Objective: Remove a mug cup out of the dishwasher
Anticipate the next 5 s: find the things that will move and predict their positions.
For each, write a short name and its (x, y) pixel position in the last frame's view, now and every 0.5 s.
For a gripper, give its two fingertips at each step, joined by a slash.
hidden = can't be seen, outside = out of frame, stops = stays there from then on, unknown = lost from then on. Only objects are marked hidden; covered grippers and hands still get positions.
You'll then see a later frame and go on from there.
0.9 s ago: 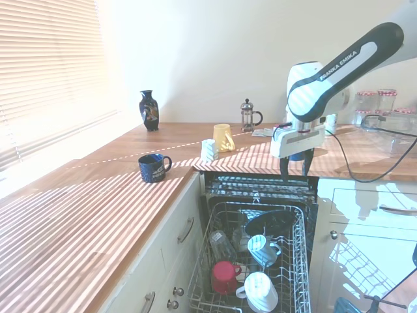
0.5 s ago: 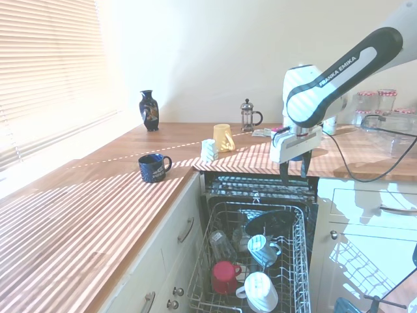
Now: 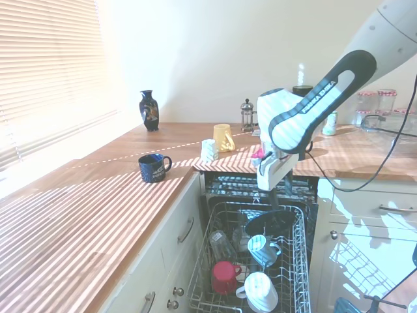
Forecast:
white mug: (259, 292) (259, 292) (259, 292) (259, 292) (259, 292) (260, 292) (260, 293) (261, 293) (262, 291) (263, 288) (263, 284)
gripper: (287, 195)/(276, 209) (268, 222)/(263, 240) (254, 255)/(252, 276) (240, 276)/(238, 299) (241, 278)/(240, 300) (250, 279)/(250, 301) (251, 284)/(252, 306) (250, 289)/(252, 312) (249, 288)/(251, 308) (251, 289)/(251, 299) (251, 286)/(251, 287)

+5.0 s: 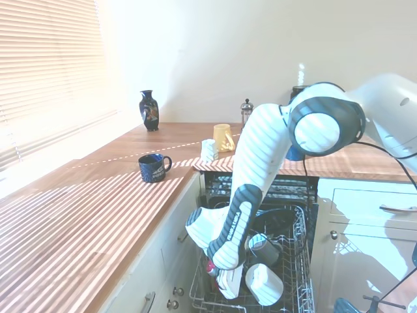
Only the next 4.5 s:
white mug: (263, 284) (249, 265) (245, 211) (250, 160) (262, 142) (263, 146) (264, 149) stops
gripper: (251, 286)/(251, 287) (236, 264)/(236, 265) (227, 210)/(226, 211) (242, 158)/(241, 158) (253, 143)/(252, 143) (254, 146)/(254, 147) (256, 152)/(255, 152) (257, 151)/(256, 151) (257, 143)/(251, 146) (258, 125)/(247, 131)

